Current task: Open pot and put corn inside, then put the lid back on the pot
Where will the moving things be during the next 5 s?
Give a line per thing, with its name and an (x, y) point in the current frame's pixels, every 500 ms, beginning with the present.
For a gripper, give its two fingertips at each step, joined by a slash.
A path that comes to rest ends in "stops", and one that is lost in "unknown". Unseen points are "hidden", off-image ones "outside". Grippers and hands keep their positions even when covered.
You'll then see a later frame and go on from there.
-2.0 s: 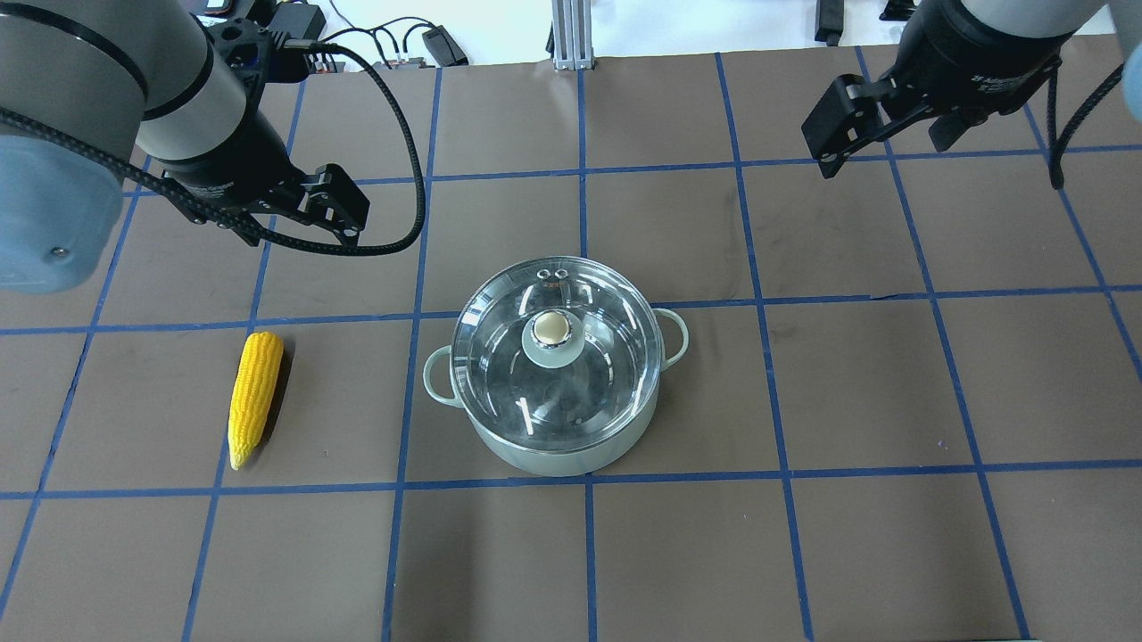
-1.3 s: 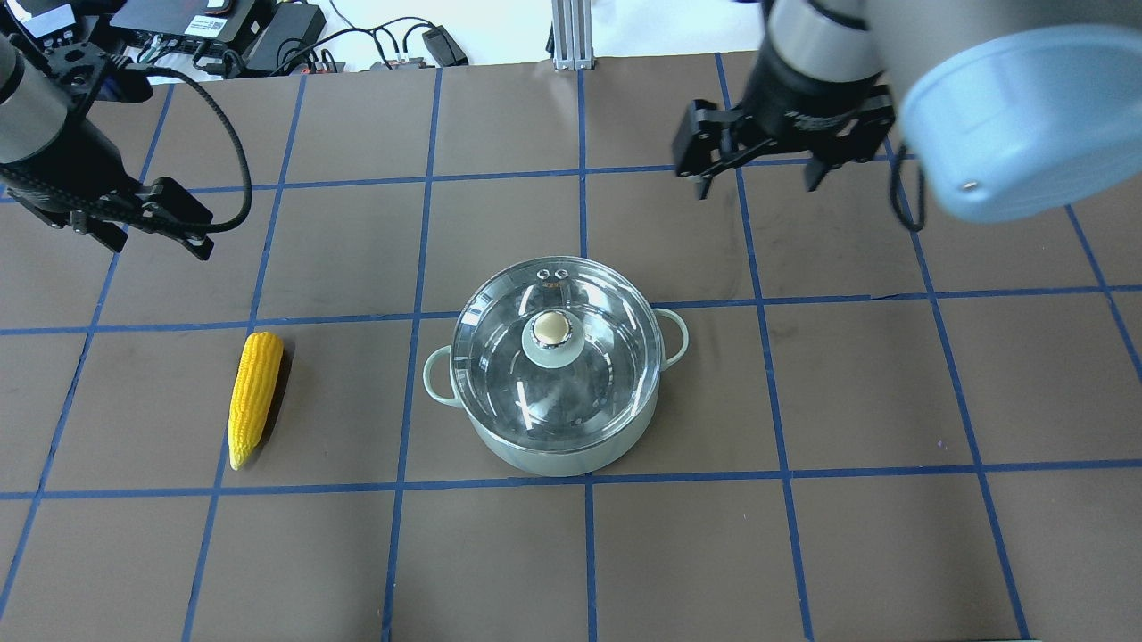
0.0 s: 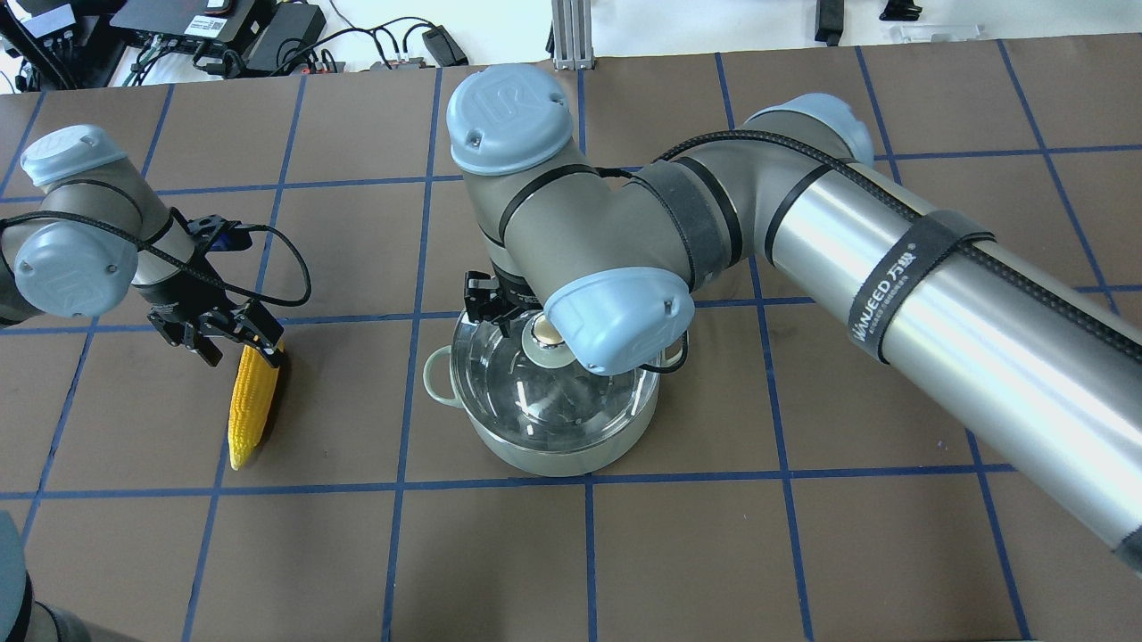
yellow corn cob: (255, 398) (255, 398) (256, 399) (248, 395) (235, 360) (237, 316) (338, 306) (464, 337) (520, 335) (549, 337) (552, 350)
glass pot lid with knob: (555, 353) (555, 353) (555, 353) (555, 353) (565, 339) (583, 315) (749, 246) (872, 234) (887, 235) stops
robot's left gripper: (219, 361)/(276, 362) (229, 370)/(284, 370) (233, 380)/(286, 374) (242, 379)/(270, 375) (198, 342)/(228, 334) (208, 293)/(233, 285) (317, 277)/(343, 269) (451, 308)/(477, 301) (516, 308)/(540, 301) (540, 309)/(562, 302) (538, 330)/(561, 323)
robot's right gripper: (518, 333)/(598, 330) (516, 331)/(594, 328) (519, 331)/(594, 329) (526, 335)/(588, 333) (537, 334)/(578, 332) (549, 301)/(593, 297) (717, 216)/(763, 209) (867, 199)/(914, 190) (877, 202)/(924, 194) stops

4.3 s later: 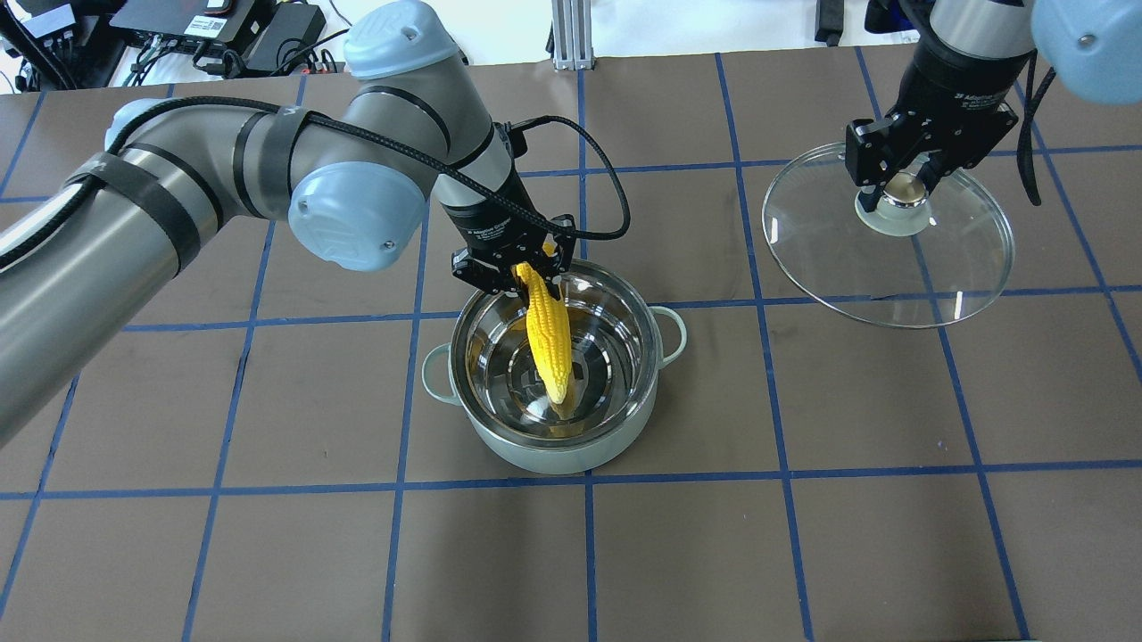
yellow corn cob: (548, 332) (551, 344) (553, 357) stops
glass pot lid with knob: (889, 235) (886, 236) (883, 237) (862, 240) (785, 262) (675, 301) (552, 352) (530, 361) (544, 352) (552, 348) (555, 350)
robot's left gripper: (536, 303)/(558, 296) (538, 323)/(561, 316) (534, 331)/(565, 320) (503, 323)/(573, 299) (403, 249)/(480, 233) (244, 176)/(335, 173) (194, 160)/(293, 160) stops
robot's right gripper: (877, 203)/(924, 195) (875, 204)/(922, 196) (872, 205)/(919, 197) (854, 207)/(901, 200) (773, 226)/(821, 221) (620, 277)/(667, 278) (514, 339)/(559, 337) (516, 331)/(558, 322) (538, 314)/(580, 309) (538, 317)/(580, 316) (539, 321)/(580, 319)

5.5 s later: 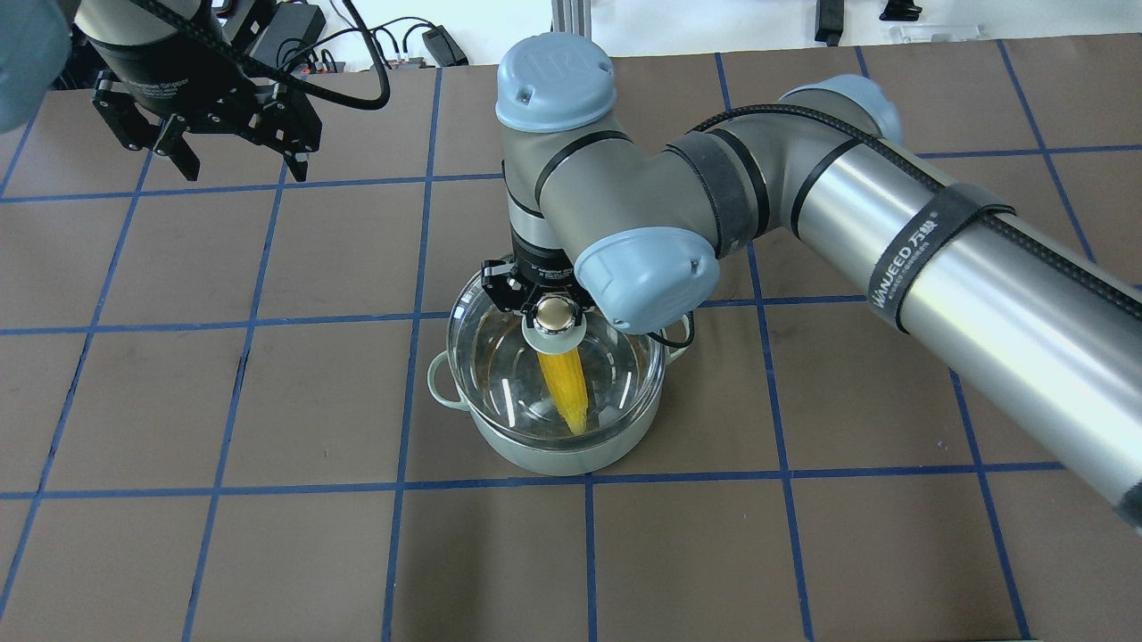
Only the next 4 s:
robot's left gripper: (202, 176)/(300, 177) (230, 200)/(324, 198) (255, 209)/(347, 202) (257, 245)/(349, 237) stops
robot's right gripper: (540, 324)/(582, 322) (542, 328)/(583, 326) (542, 325)/(583, 322) (543, 326)/(585, 322) (538, 325)/(588, 321) (558, 278)/(638, 266) (729, 194)/(825, 173) (777, 182)/(880, 159) (781, 181)/(884, 158)

